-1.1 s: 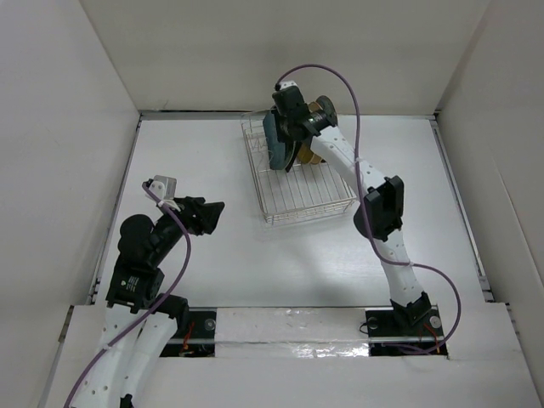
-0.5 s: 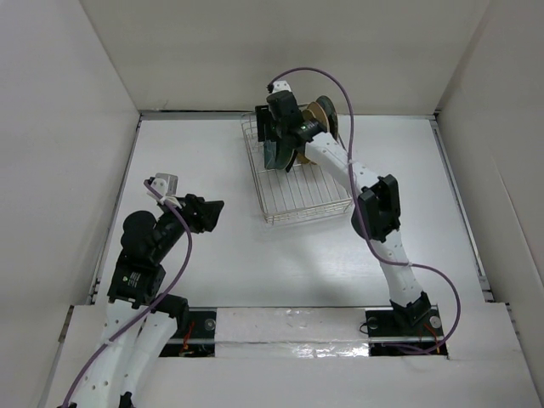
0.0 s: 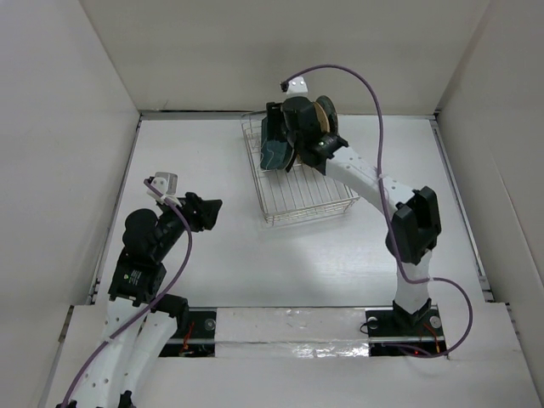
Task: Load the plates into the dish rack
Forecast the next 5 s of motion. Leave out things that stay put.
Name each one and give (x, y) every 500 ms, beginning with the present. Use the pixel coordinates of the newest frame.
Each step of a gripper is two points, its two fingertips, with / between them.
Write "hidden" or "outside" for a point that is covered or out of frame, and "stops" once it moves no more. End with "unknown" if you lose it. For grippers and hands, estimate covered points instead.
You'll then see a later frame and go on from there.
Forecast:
right gripper: (268, 105)/(269, 139) (276, 138)/(278, 165) (274, 147)/(276, 172) (271, 154)/(274, 176) (271, 146)/(279, 165) (271, 144)/(278, 164) (269, 140)/(277, 153) (266, 128)/(276, 140) (267, 124)/(277, 138) (266, 119)/(276, 135) (262, 115)/(273, 134)

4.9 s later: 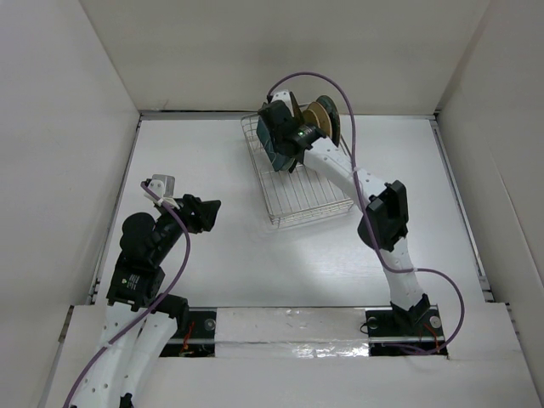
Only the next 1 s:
right gripper: (261, 114)/(273, 132) (265, 118)/(273, 141) (283, 126)/(285, 155)

